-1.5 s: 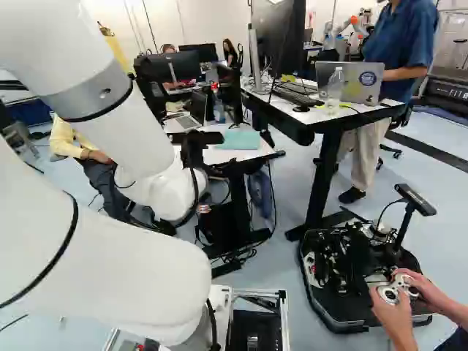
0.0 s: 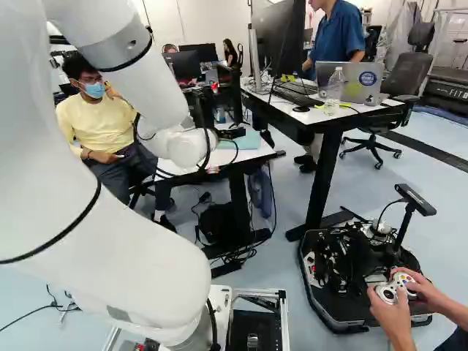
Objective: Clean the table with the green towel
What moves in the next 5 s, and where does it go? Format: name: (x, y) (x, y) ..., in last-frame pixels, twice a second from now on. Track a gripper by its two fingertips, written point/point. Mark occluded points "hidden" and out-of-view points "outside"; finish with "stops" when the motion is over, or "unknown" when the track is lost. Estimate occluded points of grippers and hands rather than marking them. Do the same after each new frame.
black robot gripper: (207, 136)/(246, 132) (217, 131)/(255, 129) (228, 127)/(264, 126) (230, 123)/(264, 123) (230, 123)/(263, 123) (229, 123)/(260, 123) (228, 125)/(259, 125) (227, 126)/(257, 126) (226, 128)/(256, 128) (226, 130)/(255, 131) (226, 132)/(254, 133)

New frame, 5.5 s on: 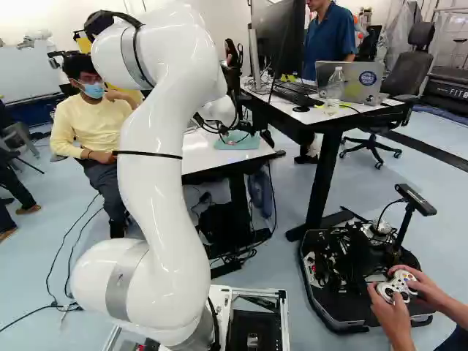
black robot gripper: (226, 134)/(254, 135) (226, 135)/(254, 136) (227, 135)/(253, 136) (229, 135)/(251, 136) (231, 136)/(249, 135) (235, 136)/(246, 135) (238, 135)/(244, 135) (238, 135)/(244, 135) (238, 135)/(243, 135) (238, 131)/(243, 131) (236, 128)/(242, 128)

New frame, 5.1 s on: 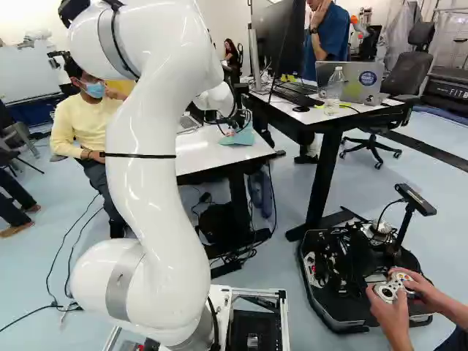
green towel: (238, 135) (238, 133) (236, 129) (232, 125) (228, 121) (223, 119) (217, 118) (211, 118) (206, 118) (200, 119) (193, 121)
black robot gripper: (236, 127)/(241, 127) (235, 124)/(241, 124) (232, 120)/(238, 120) (229, 116)/(234, 116) (225, 111)/(230, 111) (220, 109)/(225, 109) (214, 109)/(219, 109) (208, 109)/(214, 109) (204, 110)/(209, 110) (197, 110)/(203, 110) (191, 112)/(196, 112)

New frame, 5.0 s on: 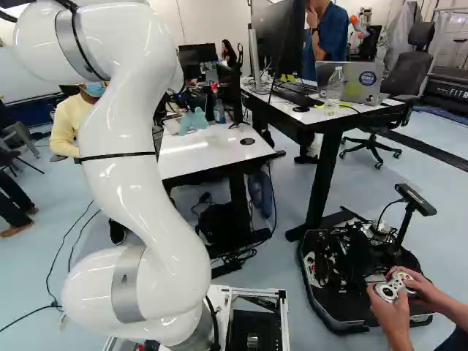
green towel: (193, 121) (190, 121) (191, 125) (192, 129) (192, 135) (191, 136) (191, 138) (191, 139) (191, 139) (190, 141) (189, 143)
black robot gripper: (191, 112)/(196, 112) (188, 113)/(193, 113) (188, 117)/(193, 117) (189, 121)/(194, 121) (189, 126)/(194, 125) (188, 128)/(193, 127) (188, 130)/(193, 129) (188, 131)/(193, 131) (188, 133)/(193, 132) (187, 135)/(192, 134) (186, 138)/(192, 137)

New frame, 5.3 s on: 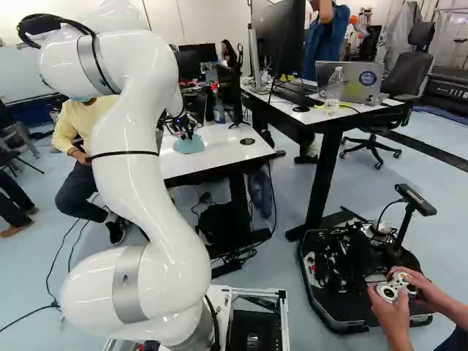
green towel: (189, 144) (191, 144) (193, 144) (196, 144) (193, 142) (189, 144) (188, 145) (188, 145) (189, 142) (189, 136) (188, 130)
black robot gripper: (186, 139)/(192, 138) (190, 139)/(196, 138) (194, 138)/(200, 138) (198, 138)/(204, 138) (192, 137)/(198, 136) (187, 137)/(193, 137) (189, 139)/(195, 139) (189, 140)/(195, 139) (187, 134)/(193, 133) (186, 128)/(191, 127) (185, 121)/(190, 121)

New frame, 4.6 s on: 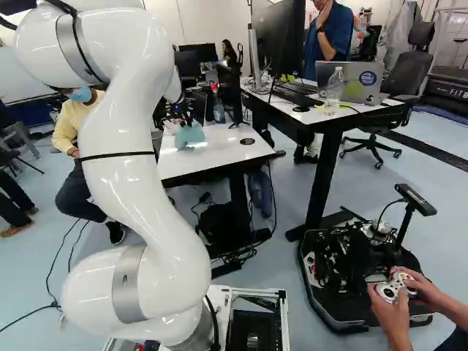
green towel: (189, 135) (188, 129) (186, 123) (187, 124) (188, 129) (190, 136) (191, 140) stops
black robot gripper: (186, 127)/(191, 126) (184, 120)/(189, 119) (183, 114)/(188, 113) (183, 115)/(189, 115) (185, 121)/(190, 120) (186, 127)/(192, 127) (188, 130)/(193, 130) (189, 133)/(194, 132) (189, 134)/(195, 133) (189, 136)/(195, 135) (189, 138)/(195, 137)

